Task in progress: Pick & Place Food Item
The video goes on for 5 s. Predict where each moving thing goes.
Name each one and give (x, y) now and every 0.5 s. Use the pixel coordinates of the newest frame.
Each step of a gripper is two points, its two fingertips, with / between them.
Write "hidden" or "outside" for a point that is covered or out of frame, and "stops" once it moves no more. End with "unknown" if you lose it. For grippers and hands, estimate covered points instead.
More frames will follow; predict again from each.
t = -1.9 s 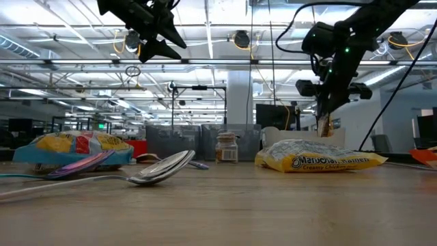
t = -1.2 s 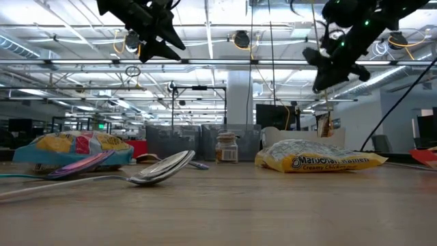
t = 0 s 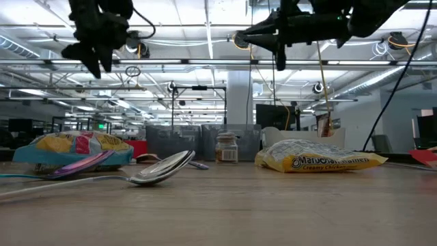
silver spoon: (142, 161) (142, 161) (142, 161) (142, 161) (142, 161) (146, 161) (146, 120) (150, 72) (166, 49) (192, 43) (214, 37)
robot's left gripper: (100, 81)/(110, 74) (74, 120)/(88, 113) (64, 148)/(80, 141) (72, 152)/(86, 145) (69, 160)/(83, 153) (79, 155)/(80, 155) (106, 117)/(106, 117) (120, 50)/(120, 50) (149, 39)/(149, 39) (176, 37)/(176, 37) (199, 19)/(199, 19)
robot's right gripper: (242, 34)/(242, 39) (238, 27)/(237, 32) (238, 26)/(237, 32) (238, 26)/(237, 32) (238, 28)/(238, 34) (239, 31)/(239, 36) (239, 32)/(239, 38) (239, 33)/(239, 38) (232, 10)/(233, 15) (229, 10)/(232, 22) (217, 25)/(221, 37)

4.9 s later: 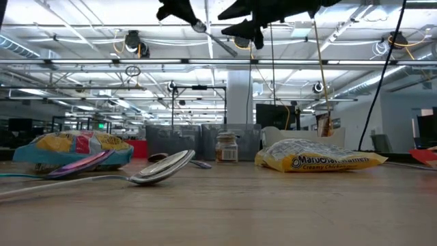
silver spoon: (213, 38) (219, 30) (221, 29) (223, 29) (224, 28) (225, 26) (226, 26) (234, 12) (237, 3) hidden hidden
robot's left gripper: (197, 23)/(197, 23) (202, 14)/(202, 14) (205, 14)/(205, 14) (207, 13)/(207, 13) (207, 13)/(207, 13) (206, 16)/(208, 11) (202, 9)/outside outside outside outside outside
robot's right gripper: (218, 22)/(222, 35) (218, 14)/(220, 27) (214, 13)/(216, 26) (211, 13)/(213, 25) (212, 18)/(212, 19) (212, 19)/(212, 19) (214, 20)/(214, 20) (230, 3)/(230, 3) outside outside outside

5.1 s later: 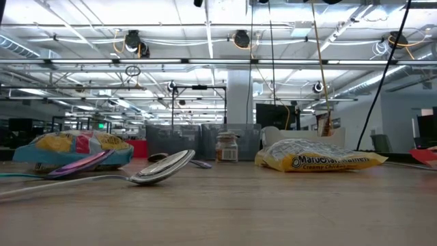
silver spoon: hidden hidden hidden (231, 0) (230, 0) (212, 7) (186, 21) (187, 53) (190, 82) (184, 98) (179, 99)
robot's left gripper: outside outside outside outside outside outside (186, 25)/(186, 23) (188, 57)/(189, 55) (190, 88)/(191, 87) (186, 102)/(188, 101) (182, 104)/(184, 103)
robot's right gripper: outside outside outside outside outside outside outside (280, 6)/(282, 17) (280, 7)/(282, 18) (276, 13)/(279, 24) (276, 13)/(278, 24)

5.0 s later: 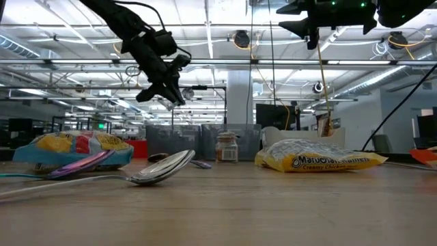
silver spoon: (179, 99) (181, 109) (183, 120) (185, 130) (185, 130) (184, 135) (183, 140) (182, 148) (182, 150) hidden hidden
robot's left gripper: (182, 104)/(183, 103) (180, 114)/(181, 113) (176, 124)/(177, 123) (176, 135)/(177, 134) (178, 135)/(179, 134) (179, 135)/(180, 134) (176, 144)/(177, 144) (176, 151)/(177, 151) (175, 151)/(179, 151) (184, 135)/(188, 134) (182, 90)/(184, 88)

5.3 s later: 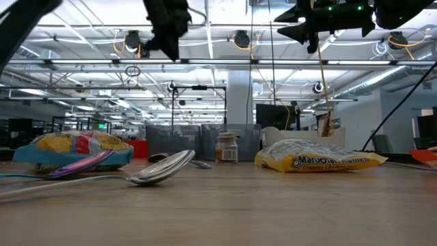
robot's left gripper: (174, 60)/(177, 57) (160, 29)/(163, 26) (147, 34)/(148, 29) (163, 49)/(164, 43) (184, 9)/outside (183, 0)/outside (155, 15)/outside (91, 54)/(104, 32) (109, 78)/(121, 63) (120, 100)/(133, 87) (121, 100)/(133, 87)
robot's right gripper: (274, 21)/(277, 30) (274, 21)/(277, 31) (273, 29)/(276, 39) (271, 28)/(274, 39) (268, 31)/(270, 43) (267, 33)/(270, 45) (267, 33)/(270, 45) (268, 30)/(269, 44) (267, 33)/(268, 46) (262, 45)/(263, 58) (262, 45)/(263, 57)

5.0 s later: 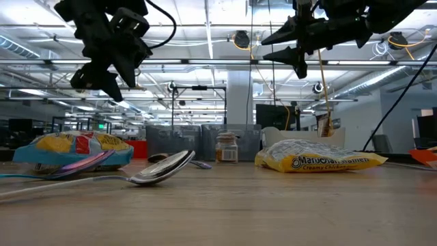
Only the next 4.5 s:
yellow Maruchan ramen packet: (318, 156) (318, 156) (318, 156) (318, 156) (318, 156) (318, 156) (317, 156) (311, 145) (322, 120) (316, 123)
robot's left gripper: (121, 100)/(133, 87) (152, 85)/(161, 69) (155, 84)/(164, 67) (157, 84)/(163, 68) (157, 81)/(161, 64) (157, 82)/(161, 65) (157, 82)/(161, 65) (157, 82)/(162, 65) (173, 68)/(177, 50) (186, 48)/(187, 31)
robot's right gripper: (262, 45)/(263, 57) (267, 32)/(266, 47) (304, 71)/(310, 86) (331, 92)/(341, 105) (358, 135)/(374, 149) (359, 148)/(374, 162) (369, 158)/(372, 161) (346, 130)/(346, 130) (330, 72)/(330, 72) (307, 62)/(307, 62)

